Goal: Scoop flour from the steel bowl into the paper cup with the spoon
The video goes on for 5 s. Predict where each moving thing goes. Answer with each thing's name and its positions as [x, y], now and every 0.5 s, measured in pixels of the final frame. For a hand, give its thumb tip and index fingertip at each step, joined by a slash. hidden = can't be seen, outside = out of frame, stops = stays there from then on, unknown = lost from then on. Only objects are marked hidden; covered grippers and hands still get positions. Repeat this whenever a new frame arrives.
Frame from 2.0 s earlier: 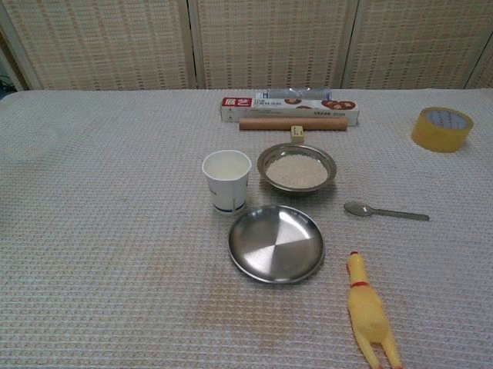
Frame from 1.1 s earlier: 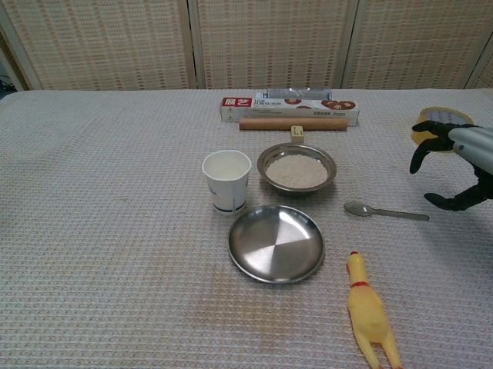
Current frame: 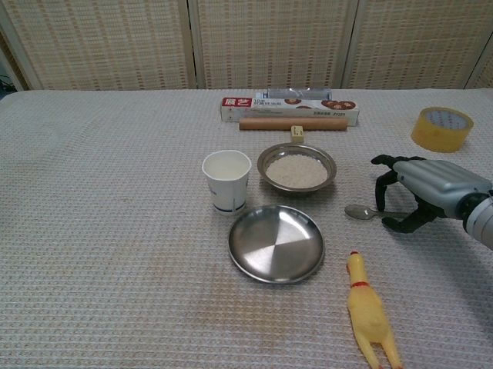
metal spoon: [387, 214] [388, 214] [388, 213] [387, 210] [389, 207] [395, 201] [398, 146] [354, 133] [338, 146] [327, 157] [322, 161]
silver and black robot hand: [384, 221]/[381, 210] [384, 221]/[383, 211] [384, 217]/[383, 208] [384, 215]/[383, 206] [386, 212]/[385, 202] [392, 206]/[391, 197] [397, 151]/[395, 141] [358, 135]/[356, 126] [342, 148]/[340, 141] [331, 159]/[329, 152] [324, 164]/[322, 157]

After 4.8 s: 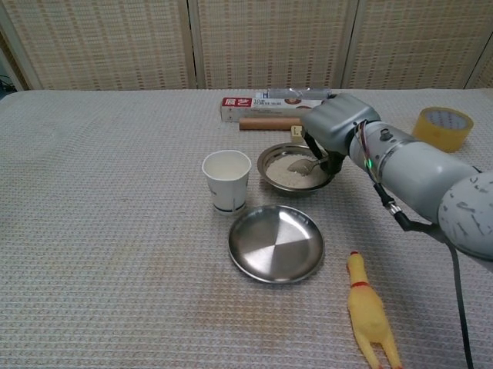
metal spoon: [317, 161] [328, 160] [339, 158] [340, 160] [315, 141] [281, 134] [257, 139] [248, 140] [249, 135] [263, 141] [298, 197]
silver and black robot hand: [322, 165]/[320, 158] [327, 163]/[327, 156] [333, 160]/[334, 154] [334, 162]/[335, 156] [309, 144]/[310, 137] [277, 137]/[277, 131] [258, 142]/[256, 134] [254, 143]/[248, 136] [258, 138]/[250, 131] [271, 145]/[263, 136] [296, 203]/[293, 192]

